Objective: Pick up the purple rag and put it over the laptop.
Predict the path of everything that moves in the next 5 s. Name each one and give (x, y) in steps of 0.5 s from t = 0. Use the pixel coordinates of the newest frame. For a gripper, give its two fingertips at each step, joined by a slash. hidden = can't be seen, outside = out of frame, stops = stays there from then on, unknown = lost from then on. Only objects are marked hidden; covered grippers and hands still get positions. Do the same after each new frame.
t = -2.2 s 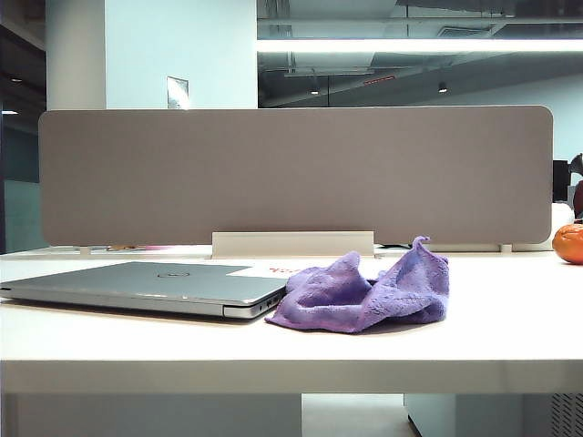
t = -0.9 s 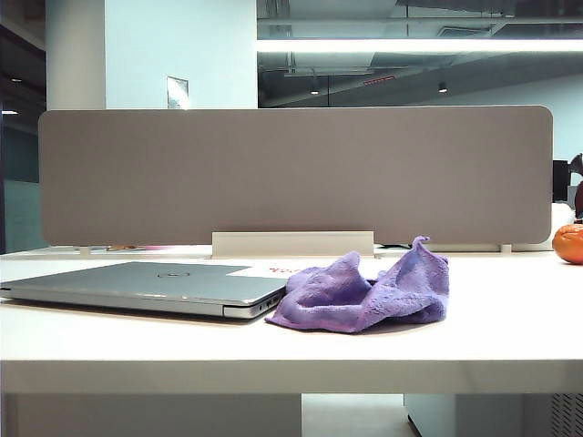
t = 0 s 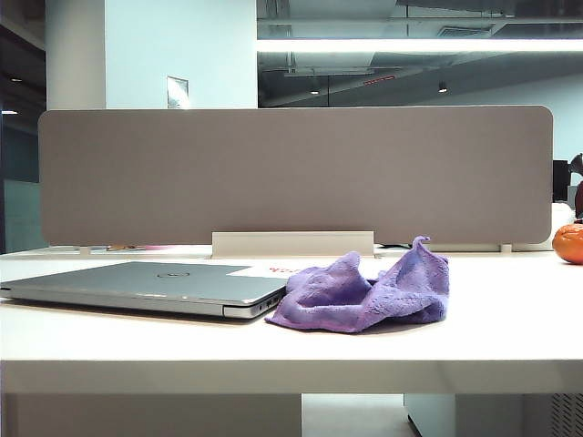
robot's right gripper: outside outside outside outside (552, 129)/(554, 130) (467, 166)/(473, 172) (415, 187)/(423, 193) (375, 199)/(383, 205) (356, 233)/(366, 238) (333, 245)/(376, 263) (322, 283)/(356, 293)

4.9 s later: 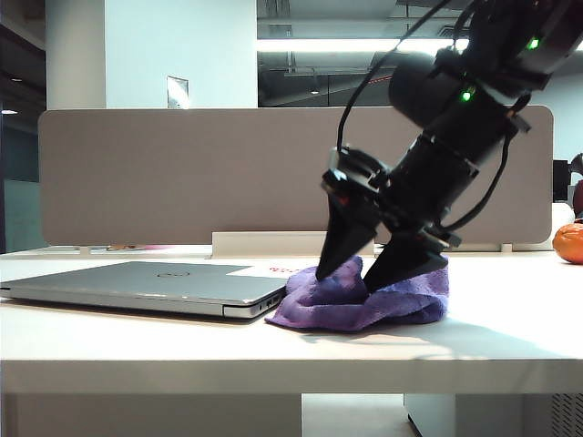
purple rag: (364, 293) (345, 269) (282, 226) (254, 228) (229, 236) (217, 244) stops
robot's right gripper: (317, 277)/(359, 291) (320, 270)/(322, 271) (241, 146)/(243, 148) (228, 82)/(230, 83) (209, 135)/(212, 136) (182, 200)/(232, 217) (179, 161)/(229, 180) (265, 170)/(266, 171) (330, 162)/(332, 162) (390, 111)/(392, 111) (424, 84)/(426, 84)

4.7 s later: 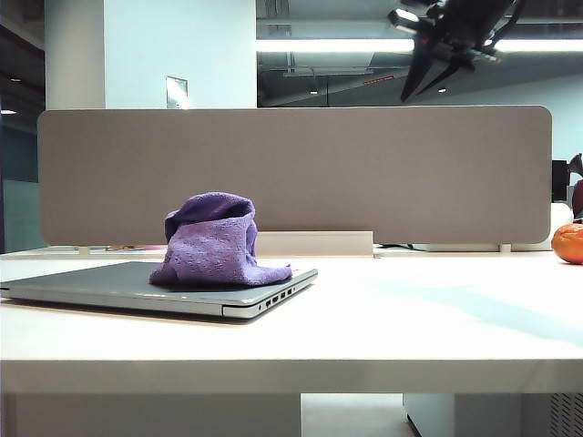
robot's right gripper: (402, 98)/(404, 99) (433, 87)/(435, 87) (453, 72)/(454, 72) (486, 55)/(487, 55) outside outside outside outside outside outside outside

